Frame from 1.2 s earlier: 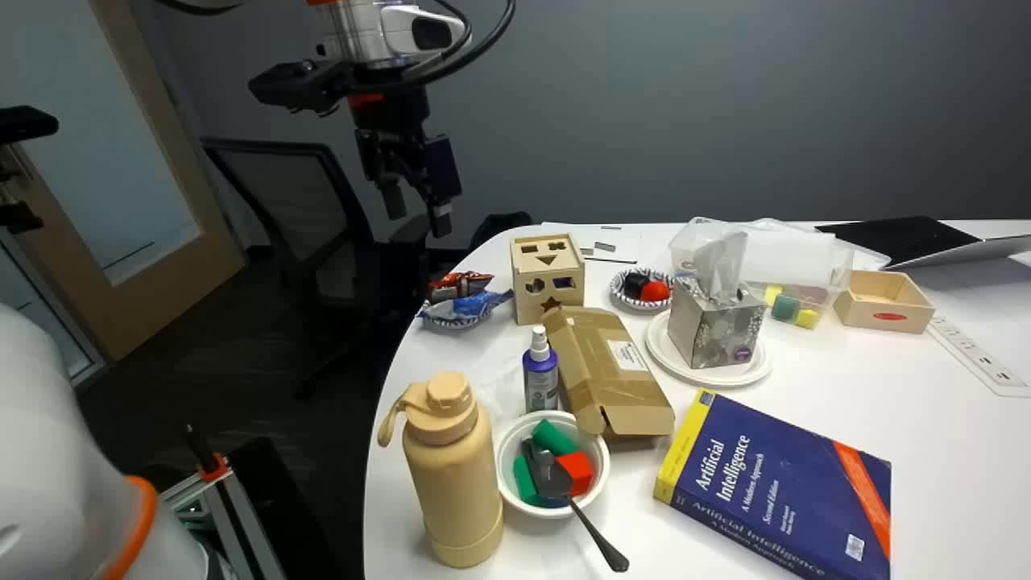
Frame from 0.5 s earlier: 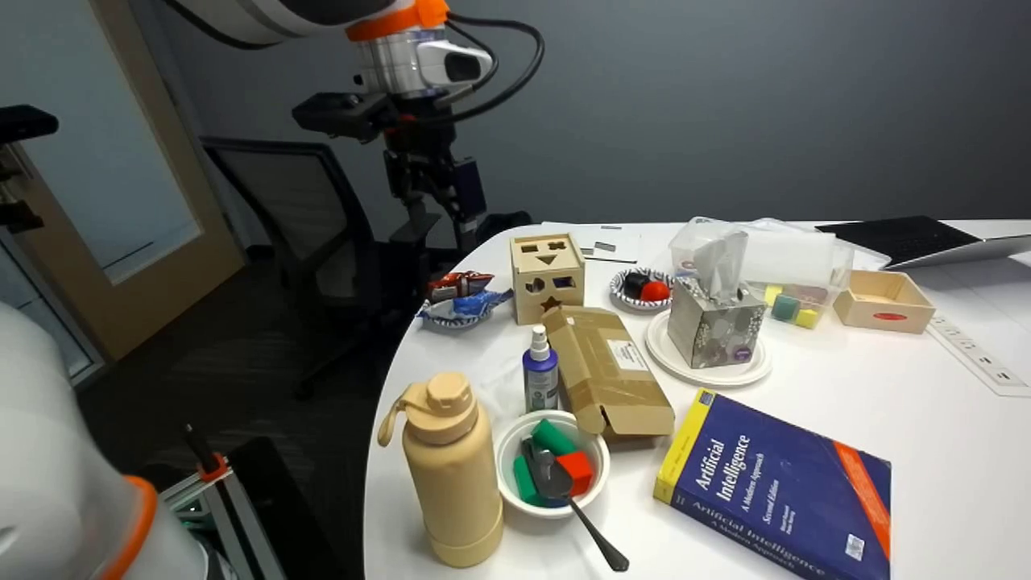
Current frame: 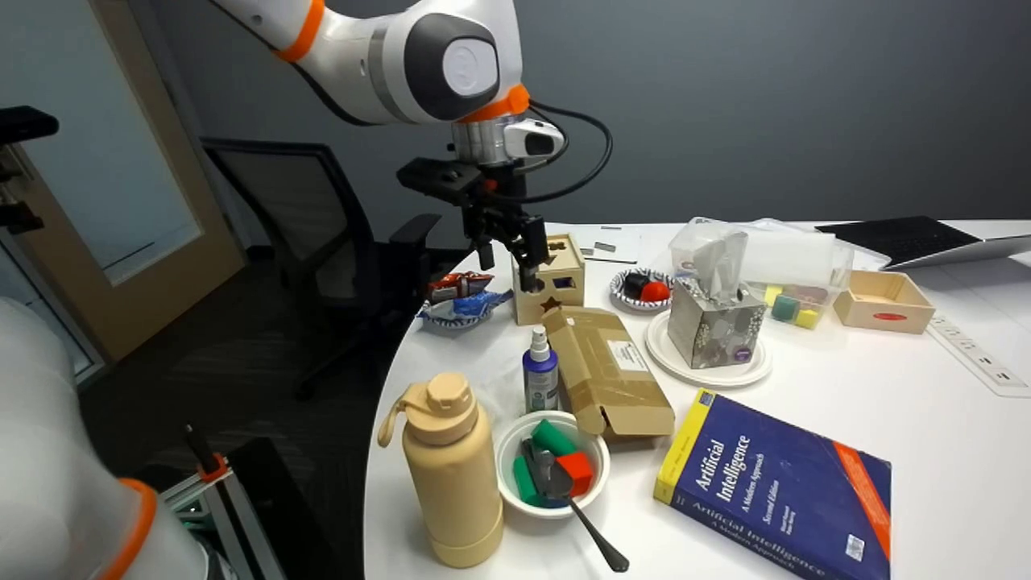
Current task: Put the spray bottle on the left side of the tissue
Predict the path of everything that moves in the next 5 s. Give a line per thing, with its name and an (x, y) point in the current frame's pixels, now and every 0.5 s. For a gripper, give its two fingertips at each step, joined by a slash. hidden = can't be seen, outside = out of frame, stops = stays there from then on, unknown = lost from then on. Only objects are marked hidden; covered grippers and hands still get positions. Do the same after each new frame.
gripper: (529, 289)/(491, 270) (564, 307)/(527, 283) (550, 344)/(519, 314) (541, 360)/(515, 323) (551, 366)/(527, 328) (556, 368)/(532, 331) (560, 366)/(535, 329) (560, 369)/(535, 332) (554, 367)/(539, 344) (552, 362)/(544, 349) (540, 360)/(532, 348)

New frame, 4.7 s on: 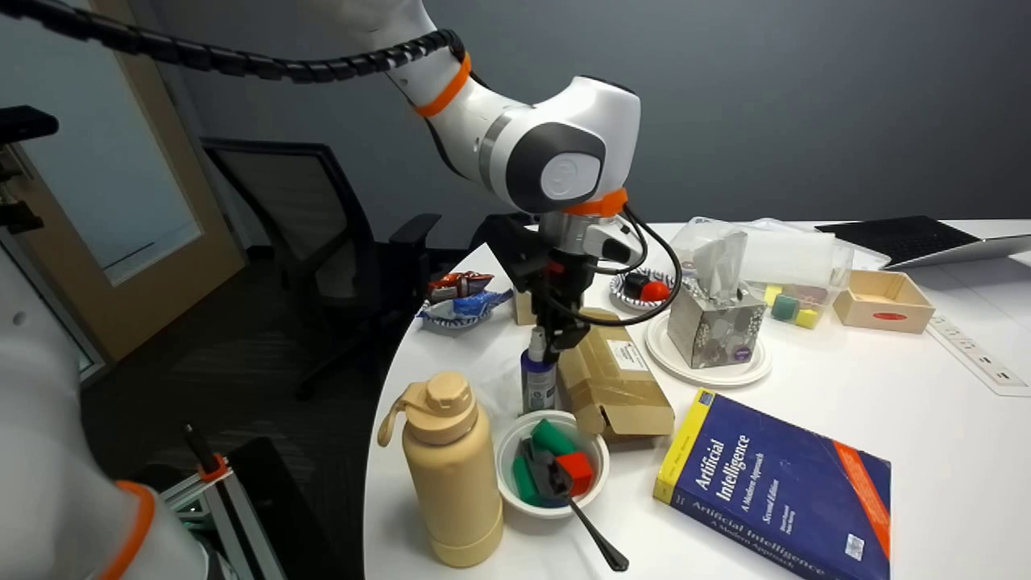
purple-labelled spray bottle: (540, 379) (525, 365) (504, 352) (474, 343) (445, 338) (423, 342) (412, 342) (419, 338) (425, 333) (426, 337) (412, 342)
gripper: (551, 362)/(543, 350) (534, 351)/(526, 340) (522, 313)/(513, 304) (491, 301)/(481, 293) (456, 311)/(445, 303) (429, 312)/(418, 306) (421, 315)/(409, 309) (435, 304)/(423, 300) (440, 301)/(428, 297) (443, 305)/(430, 302) (440, 309)/(427, 306)

